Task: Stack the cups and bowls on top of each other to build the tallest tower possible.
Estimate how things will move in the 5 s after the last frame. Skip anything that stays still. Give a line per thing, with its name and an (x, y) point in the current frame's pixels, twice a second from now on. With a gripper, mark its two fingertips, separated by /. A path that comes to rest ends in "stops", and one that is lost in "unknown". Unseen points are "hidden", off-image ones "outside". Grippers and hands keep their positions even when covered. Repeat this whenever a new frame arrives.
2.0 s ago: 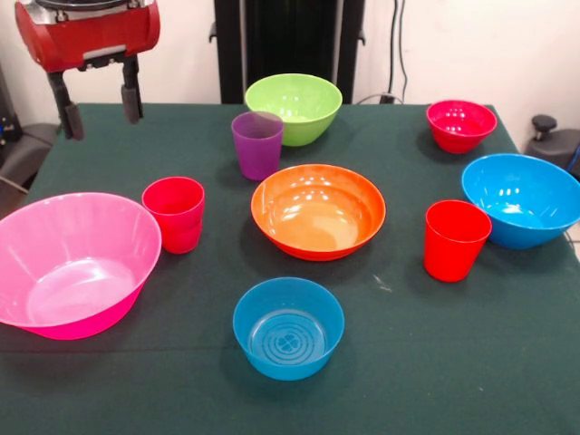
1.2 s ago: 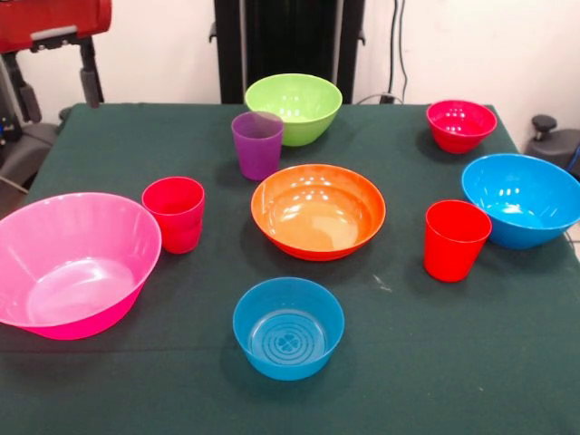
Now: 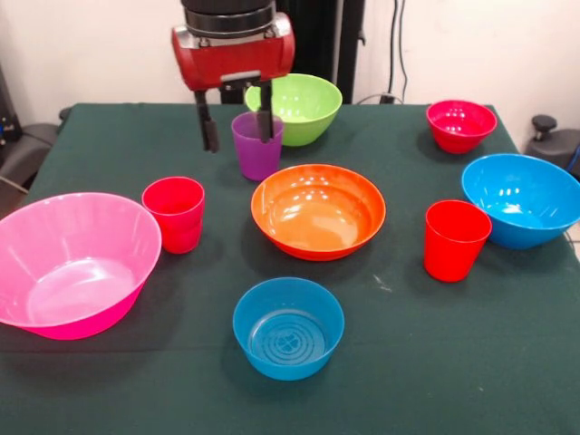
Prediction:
gripper: (260, 138)/(221, 146) (274, 153)/(234, 158) (273, 176)/(234, 178) (282, 197)/(244, 199) (283, 208)/(246, 210) (284, 217)/(249, 218) (288, 228)/(255, 230) (293, 234)/(259, 236) stops

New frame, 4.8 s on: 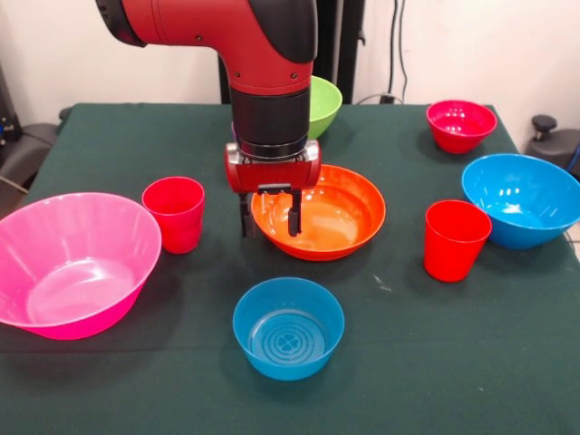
gripper: (293, 234)/(259, 236) (293, 233)/(262, 235) (283, 234)/(283, 234) (283, 234)/(283, 234) (283, 235)/(283, 235) (269, 241)/(269, 241) (255, 247)/(255, 247) (300, 245)/(265, 250) (349, 212)/(314, 222) (381, 191)/(348, 205) (366, 199)/(334, 213)

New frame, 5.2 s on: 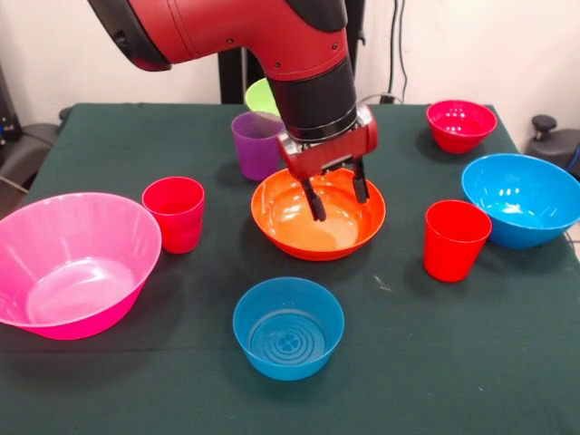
orange bowl: (318, 212) (318, 212) (318, 212) (318, 212) (317, 206) (313, 194) (310, 189) (297, 190) stops
purple cup: (257, 145) (257, 145) (257, 145) hidden hidden hidden hidden (246, 142) hidden hidden (248, 142)
gripper: (362, 201)/(331, 214) (342, 206)/(312, 218) (307, 211)/(275, 220) (281, 228)/(249, 236) (286, 249)/(255, 257) (299, 259)/(268, 267) (310, 253)/(279, 262) (314, 220)/(284, 230) (299, 196)/(269, 207) (310, 192)/(279, 204) (319, 197)/(290, 210)

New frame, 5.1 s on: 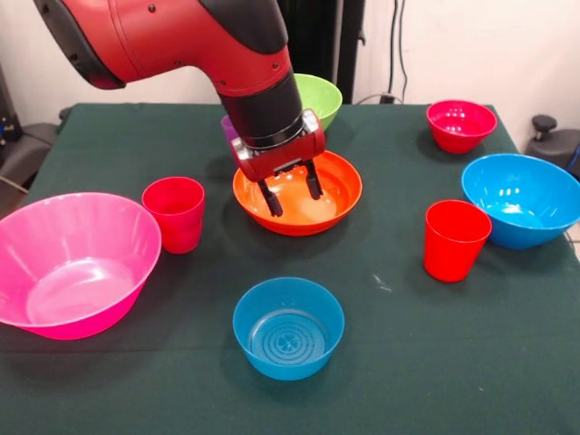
gripper: (318, 198)/(289, 210) (315, 187)/(286, 199) (358, 191)/(326, 191) (375, 181)/(349, 172) (342, 173)/(319, 161) (332, 179)/(310, 167) (338, 167)/(316, 155) (351, 160)/(329, 149) (356, 164)/(334, 152) (367, 173)/(345, 161) (376, 184)/(354, 172)

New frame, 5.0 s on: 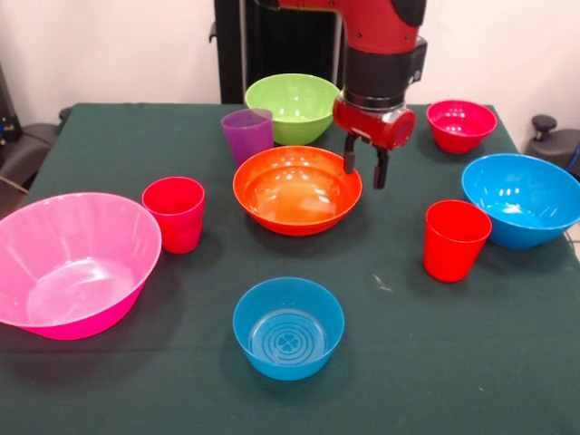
orange bowl: (297, 190) (296, 191) (294, 192) (295, 193) (302, 194) (300, 194) (290, 191) (283, 181) (282, 186) (289, 202) (299, 216)
gripper: (374, 186)/(353, 175) (362, 205)/(339, 194) (356, 212)/(331, 202) (358, 226)/(332, 216) (361, 224)/(353, 221) (359, 224)/(352, 221) (344, 216)/(339, 213) (332, 193)/(332, 193) (332, 199)/(332, 199) (340, 219)/(340, 219) (355, 235)/(355, 235)

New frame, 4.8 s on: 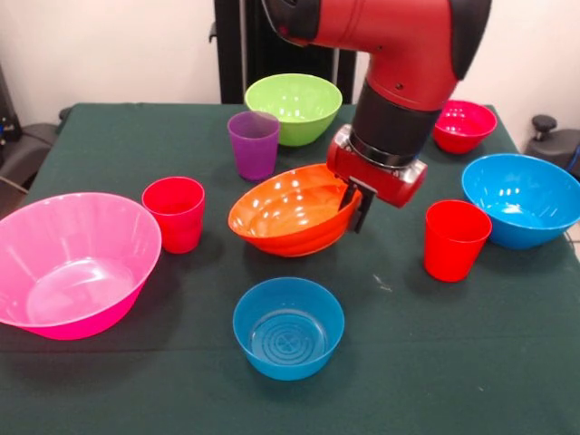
orange bowl: (295, 210) (303, 221) (299, 219) (292, 210) (289, 217) (289, 235) (292, 252) (295, 264) (291, 270) (275, 271) (262, 266)
gripper: (346, 227)/(346, 227) (358, 242)/(358, 242) (354, 247)/(354, 247) (348, 239)/(348, 239) (345, 245)/(345, 245) (347, 271)/(347, 271) (352, 290)/(352, 290) (354, 298)/(354, 298) (358, 310)/(358, 310) (332, 310)/(332, 310) (315, 306)/(315, 306)

